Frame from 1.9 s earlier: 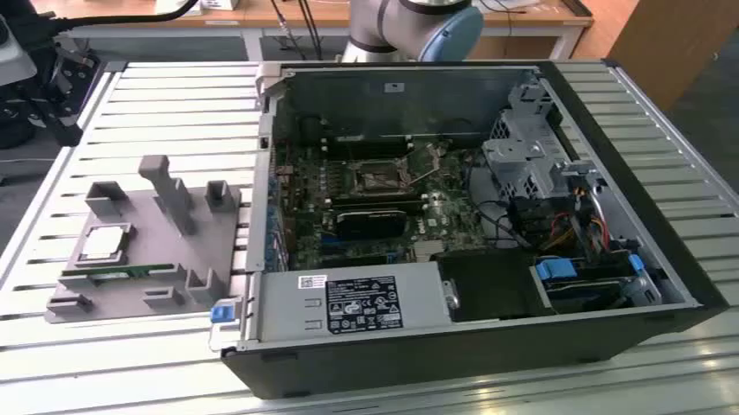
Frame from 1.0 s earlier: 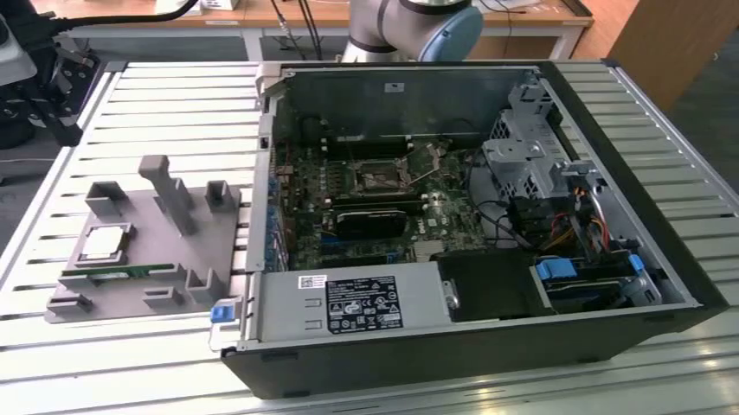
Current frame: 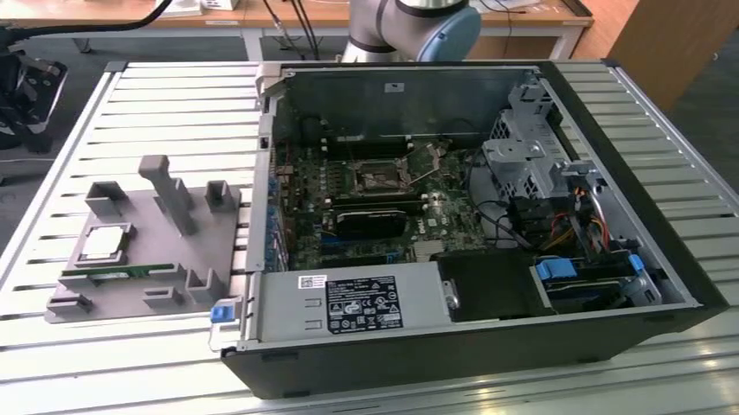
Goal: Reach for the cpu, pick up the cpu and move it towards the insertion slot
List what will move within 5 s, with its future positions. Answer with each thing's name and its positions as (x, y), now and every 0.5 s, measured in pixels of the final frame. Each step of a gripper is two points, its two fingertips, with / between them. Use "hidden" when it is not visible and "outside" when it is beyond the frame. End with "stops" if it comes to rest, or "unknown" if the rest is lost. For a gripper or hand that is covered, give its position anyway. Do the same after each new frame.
black two-finger gripper: (0, 153)/(43, 148) (0, 159)/(51, 153) (2, 166)/(62, 160) (5, 172)/(74, 166) (10, 178)/(81, 173) (14, 184)/(85, 180) (17, 190)/(88, 185) (20, 196)/(92, 190) (25, 201)/(94, 195) (28, 206)/(98, 201) (32, 211)/(100, 206)

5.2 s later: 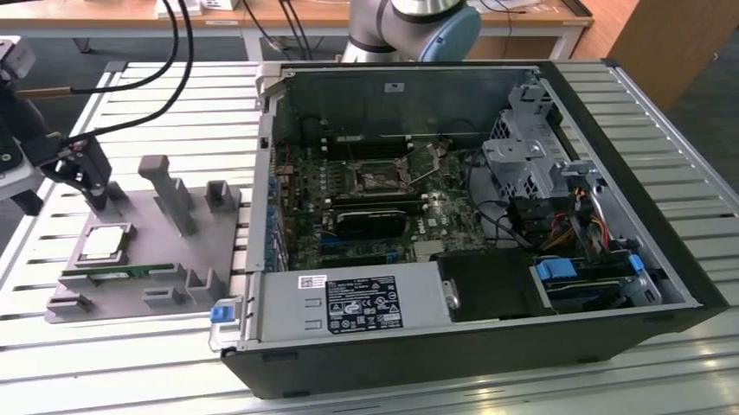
black two-finger gripper: (33, 213)/(102, 209) (38, 217)/(105, 213) (42, 222)/(107, 217) (46, 226)/(110, 221) (50, 230)/(113, 225) (54, 235)/(116, 229) (58, 239)/(119, 233) (62, 242)/(122, 236) (67, 245)/(124, 239) (72, 248)/(124, 241) (74, 248)/(124, 242)

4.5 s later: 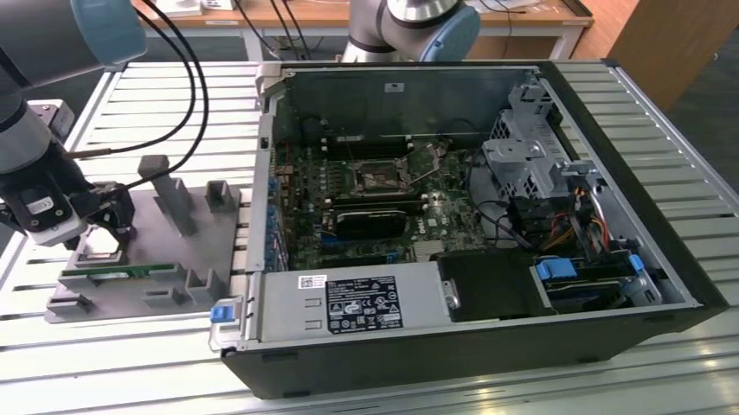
silver square CPU: (103, 242) (103, 242) (103, 242) (103, 242) (103, 242) (99, 237) (90, 228) (80, 218) (69, 206) (58, 196) (47, 185)
black two-finger gripper: (72, 248)/(124, 241) (74, 248)/(124, 242) (76, 248)/(125, 242) (78, 248)/(124, 243) (81, 248)/(124, 244) (77, 244)/(120, 240) (68, 235)/(113, 231) (58, 225)/(104, 221) (46, 214)/(94, 210) (34, 204)/(84, 199) (22, 193)/(75, 187)

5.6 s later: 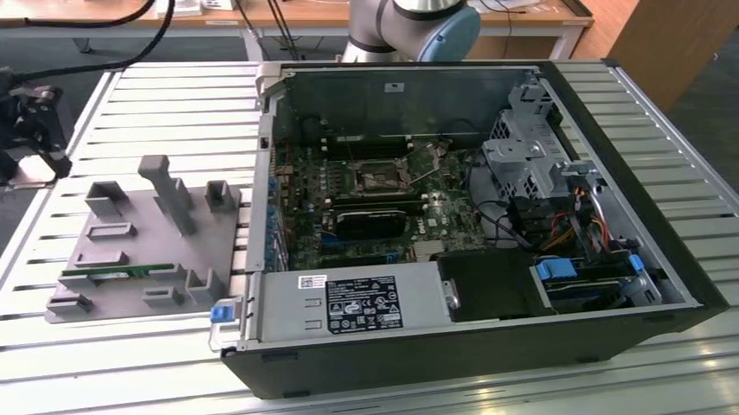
silver square CPU: (33, 172) (20, 156) (7, 139) (3, 130) (13, 129) (27, 128) (49, 127) (72, 126) (95, 125) (107, 123) (117, 121)
black two-finger gripper: (7, 180)/(63, 174) (3, 164)/(51, 159) (0, 148)/(38, 143) (0, 137)/(33, 131) (0, 135)/(43, 129) (4, 134)/(56, 128) (26, 132)/(78, 128) (47, 131)/(101, 127) (68, 130)/(123, 127) (80, 128)/(135, 125) (90, 126)/(145, 123)

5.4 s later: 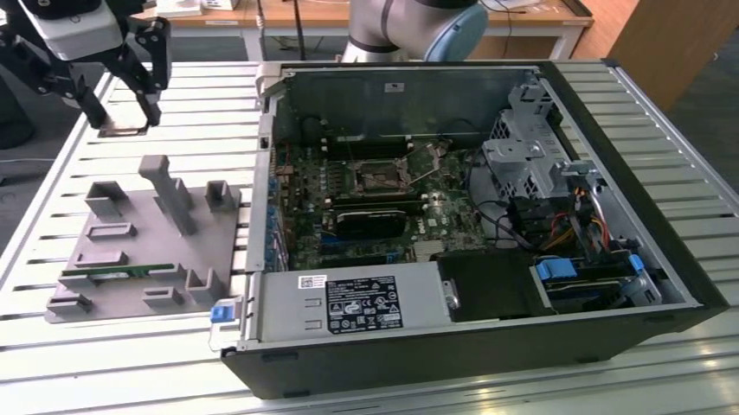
silver square CPU: (125, 119) (137, 117) (153, 116) (171, 114) (186, 112) (201, 109) (216, 106) (226, 103) (240, 101) (255, 101) (270, 101)
black two-finger gripper: (97, 124)/(154, 121) (110, 124)/(165, 120) (127, 122)/(181, 119) (145, 120)/(199, 117) (161, 118)/(214, 114) (176, 115)/(228, 112) (192, 112)/(242, 110) (202, 110)/(252, 107) (216, 108)/(266, 106) (232, 107)/(279, 105) (247, 106)/(293, 104)

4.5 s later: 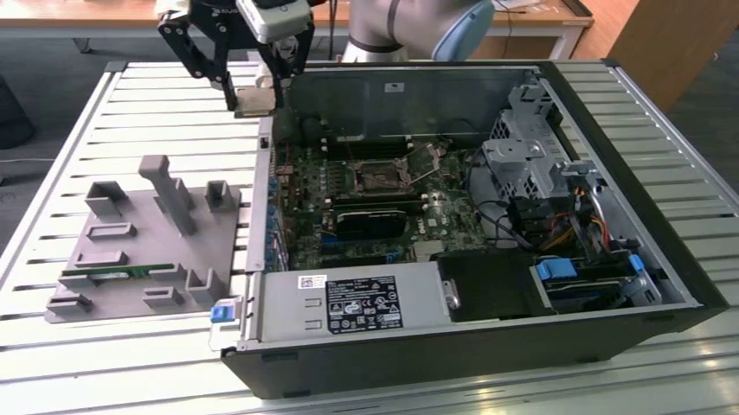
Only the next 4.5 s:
silver square CPU: (255, 101) (270, 101) (284, 100) (299, 99) (313, 99) (326, 98) (340, 97) (353, 97) (361, 95) (368, 93)
black two-finger gripper: (232, 107)/(279, 105) (247, 106)/(293, 104) (261, 106)/(307, 103) (277, 105)/(322, 103) (291, 105)/(336, 102) (304, 104)/(349, 102) (318, 103)/(362, 101) (331, 103)/(375, 100) (339, 101)/(382, 99) (346, 100)/(389, 97)

